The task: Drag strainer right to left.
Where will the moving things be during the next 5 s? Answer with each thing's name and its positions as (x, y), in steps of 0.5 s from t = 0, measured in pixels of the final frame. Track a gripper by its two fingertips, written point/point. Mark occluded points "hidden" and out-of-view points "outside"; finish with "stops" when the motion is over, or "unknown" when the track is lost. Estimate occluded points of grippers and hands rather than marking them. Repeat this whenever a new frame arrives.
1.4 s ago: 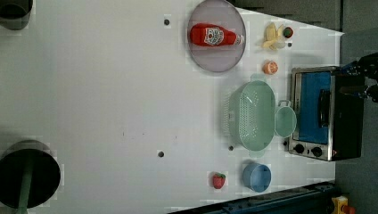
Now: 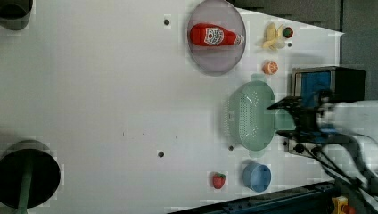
green oval strainer: (252, 116) (252, 116) (251, 116) (244, 115) (234, 115) (220, 116) (208, 115) (193, 114) (175, 111) (164, 112) (159, 112)
black robot gripper: (267, 108)/(276, 132) (253, 104)/(257, 128) (239, 101)/(240, 125) (231, 102)/(232, 127) (221, 103)/(223, 129) (206, 102)/(207, 130) (190, 101)/(191, 130) (170, 100)/(171, 130) (155, 95)/(156, 125) (141, 94)/(141, 125) (143, 106)/(146, 136)

